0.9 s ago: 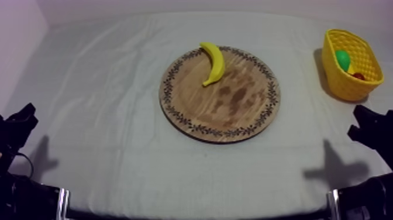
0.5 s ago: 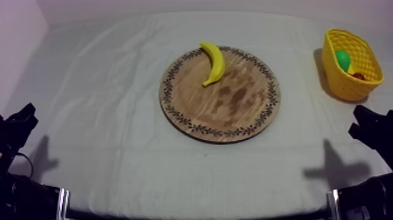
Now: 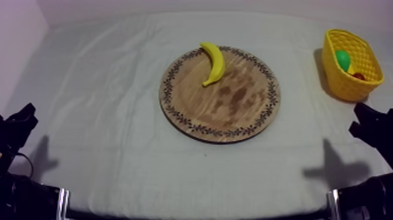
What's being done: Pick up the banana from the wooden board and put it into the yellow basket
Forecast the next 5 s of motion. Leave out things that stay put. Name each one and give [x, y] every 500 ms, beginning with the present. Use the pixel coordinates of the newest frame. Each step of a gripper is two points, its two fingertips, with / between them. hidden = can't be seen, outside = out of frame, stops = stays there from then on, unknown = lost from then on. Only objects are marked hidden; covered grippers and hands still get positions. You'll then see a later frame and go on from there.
yellow banana: [216, 64] [216, 64] [216, 64] [216, 64] [216, 64] [216, 64] [216, 64] [216, 64] [216, 64] [217, 64] [244, 47]
robot's right gripper: [362, 113]/[362, 113] [356, 103]/[356, 103] [338, 19]/[338, 19] outside [231, 24]/[234, 24] [212, 44]/[243, 32] [212, 62]/[243, 48] [209, 64]/[239, 51] [209, 67]/[231, 55] [212, 60]/[225, 53] [242, 42]/[256, 35]

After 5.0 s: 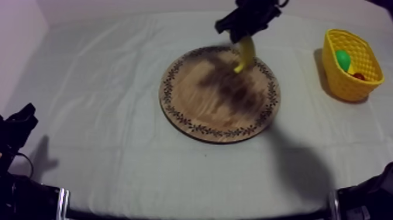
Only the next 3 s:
yellow banana: [244, 47] [327, 45] [361, 58] [356, 56] [347, 61] [342, 64] [341, 65]
robot's right gripper: [242, 42]/[256, 35] [326, 45]/[341, 41] [363, 59]/[376, 60] [352, 50]/[364, 51] [349, 50]/[371, 54] [352, 56]/[353, 56] [355, 80]/[355, 80]

